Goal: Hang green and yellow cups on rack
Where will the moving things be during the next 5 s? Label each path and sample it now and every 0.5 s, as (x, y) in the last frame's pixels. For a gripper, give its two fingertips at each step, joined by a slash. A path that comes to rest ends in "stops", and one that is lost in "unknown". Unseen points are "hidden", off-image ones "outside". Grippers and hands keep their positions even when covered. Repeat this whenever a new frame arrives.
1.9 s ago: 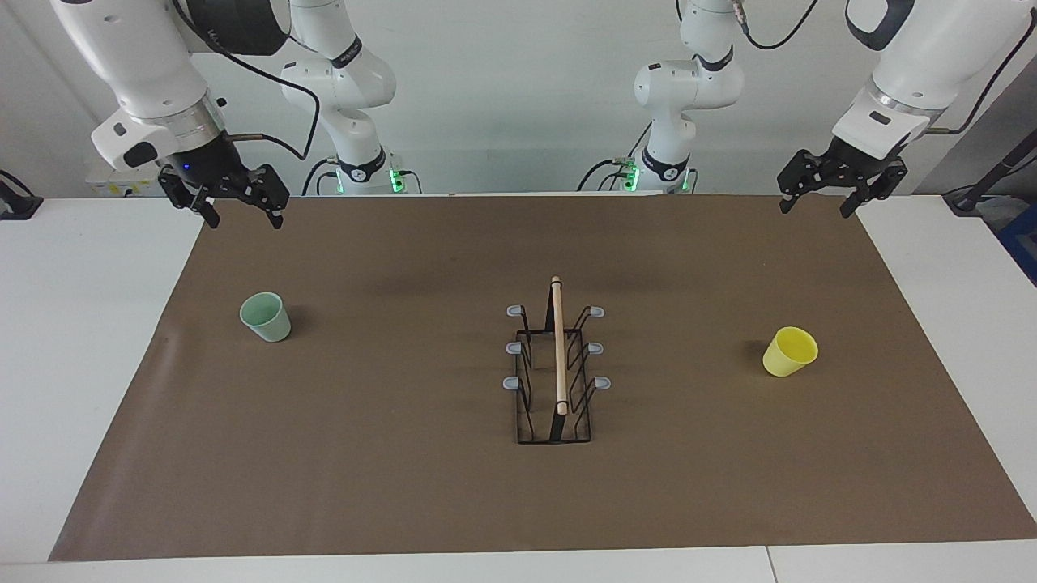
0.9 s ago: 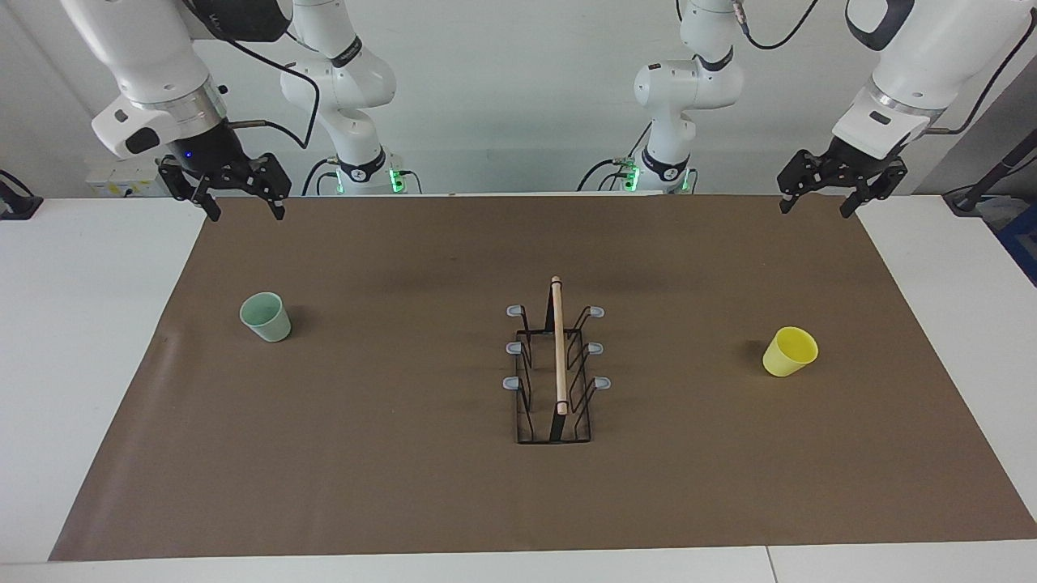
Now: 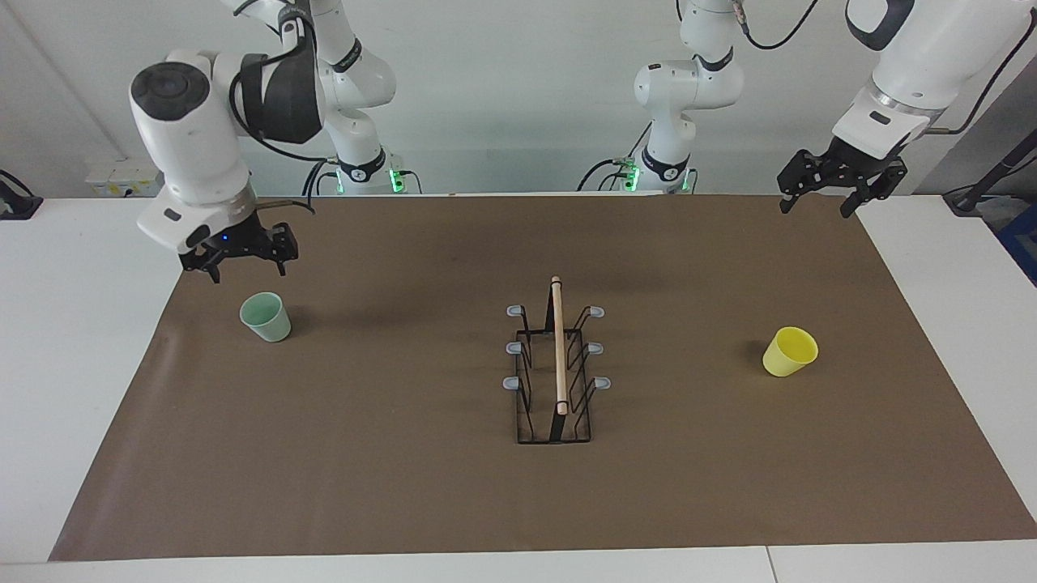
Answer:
green cup: (266, 317) (266, 317) (266, 317) (266, 317) (266, 317) (266, 317) (265, 318) (264, 320) (276, 318) (299, 313) (310, 309)
robot's right gripper: (220, 269)/(281, 263) (251, 333)/(299, 309) (289, 336)/(311, 299) (312, 333)/(317, 295) (293, 334)/(296, 296) (282, 337)/(285, 301) (271, 340)/(274, 306) (263, 345)/(264, 311) (262, 342)/(262, 318) (298, 332)/(305, 308) (302, 328)/(320, 306)

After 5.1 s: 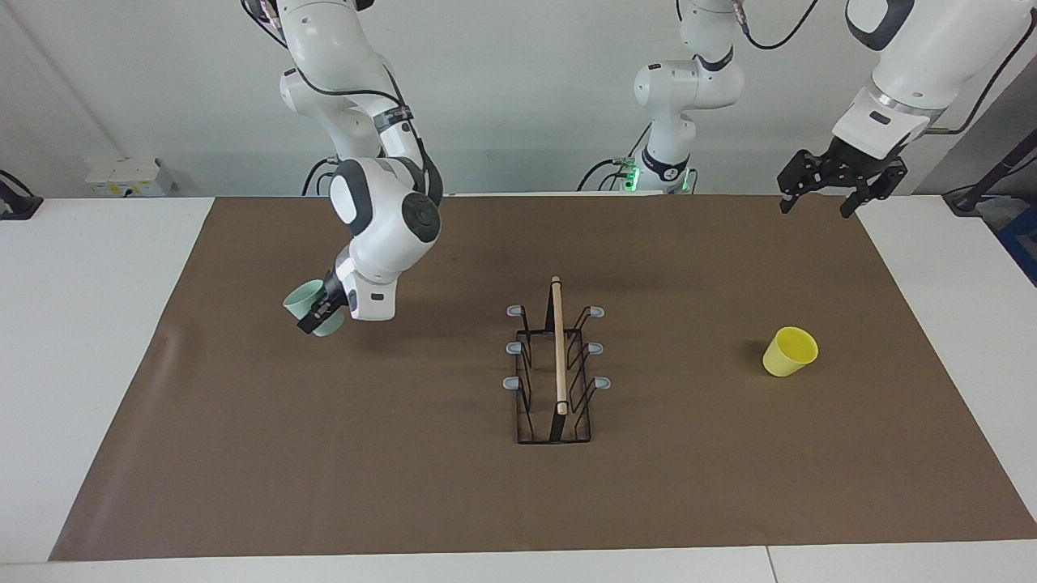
green cup: (313, 308) (326, 303) (372, 271) (429, 271) (459, 269) (486, 268) (497, 271) (503, 274) (510, 276) (515, 281) (520, 290)
robot's left gripper: (787, 209)/(844, 212) (787, 209)/(844, 212) (787, 209)/(844, 212) (787, 209)/(844, 212) (787, 209)/(844, 212) (787, 209)/(844, 212) (791, 209)/(848, 211) (825, 240)/(874, 235) (868, 311)/(886, 286) (898, 355)/(878, 315) (862, 337)/(834, 299)
robot's right gripper: (302, 327)/(322, 306) (319, 314)/(347, 295) (361, 286)/(394, 265) (417, 296)/(451, 271) (465, 300)/(497, 270) (484, 295)/(513, 264) (498, 294)/(524, 263) (500, 295)/(525, 266) (512, 292)/(534, 264) (513, 298)/(535, 270) (524, 310)/(544, 282)

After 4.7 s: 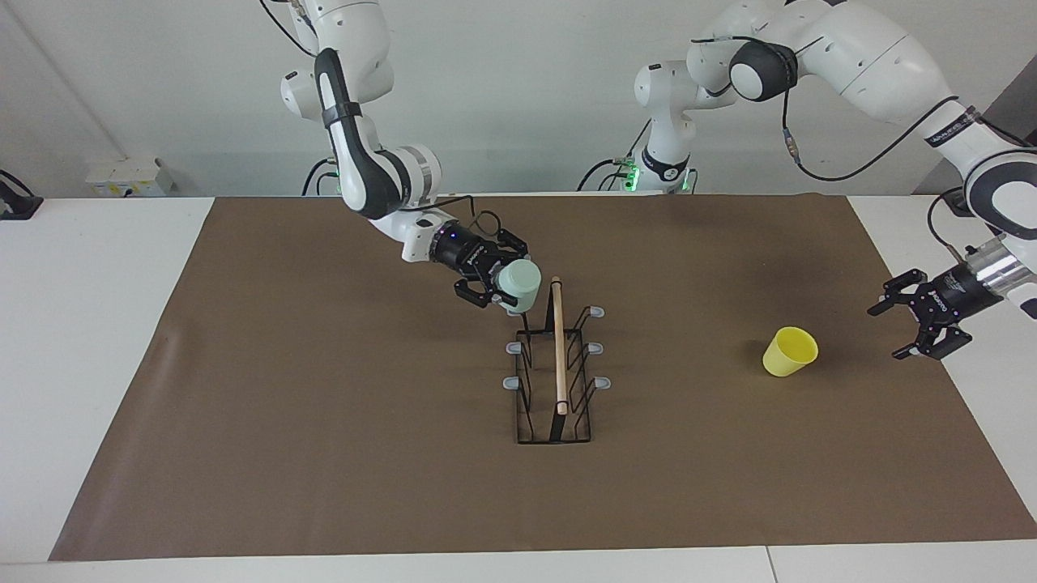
green cup: (518, 285) (522, 295) (520, 303) (518, 317) (514, 325) stops
yellow cup: (789, 351) (789, 351) (789, 351) (786, 351) (777, 350) (768, 345) (778, 330) (744, 327) (706, 326) (658, 321) (618, 315)
robot's left gripper: (886, 347)/(860, 308) (845, 349)/(812, 313) (820, 366)/(783, 336) (799, 368)/(761, 339) (787, 373)/(749, 344) (773, 371)/(747, 351) (799, 354)/(768, 337) (757, 354)/(739, 334) (685, 351)/(693, 332) (641, 345)/(661, 328) (611, 336)/(638, 322)
robot's right gripper: (521, 307)/(542, 279) (523, 312)/(544, 284) (521, 322)/(541, 295) (511, 329)/(539, 293) (477, 322)/(514, 289) (395, 332)/(439, 304) (311, 356)/(356, 327) (266, 360)/(310, 330) (220, 322)/(266, 289) (209, 290)/(266, 265) (221, 247)/(281, 247)

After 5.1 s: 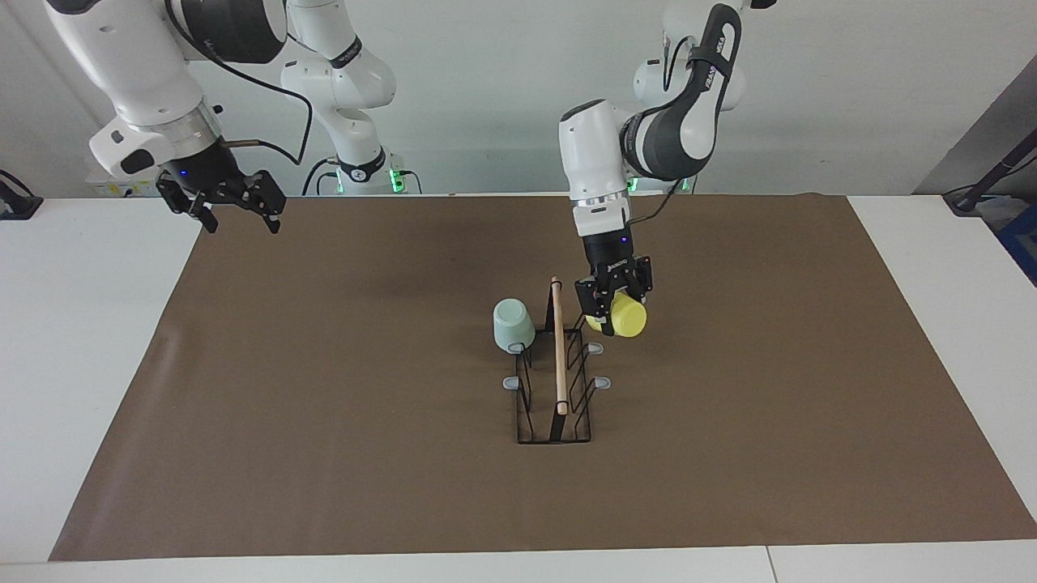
yellow cup: (617, 314) (601, 300) (601, 303) (590, 303) (587, 323) stops
robot's left gripper: (612, 336)/(638, 322) (597, 321)/(623, 308) (596, 321)/(621, 308) (584, 321)/(611, 309) (577, 319)/(617, 305) (597, 325)/(643, 310) (649, 318)/(701, 312) (734, 267)/(790, 270) (763, 233)/(821, 239) (774, 223)/(832, 229) (772, 220)/(830, 225)
robot's right gripper: (218, 236)/(277, 237) (209, 205)/(266, 207) (235, 220)/(293, 223) (235, 219)/(292, 222) (231, 225)/(288, 227) stops

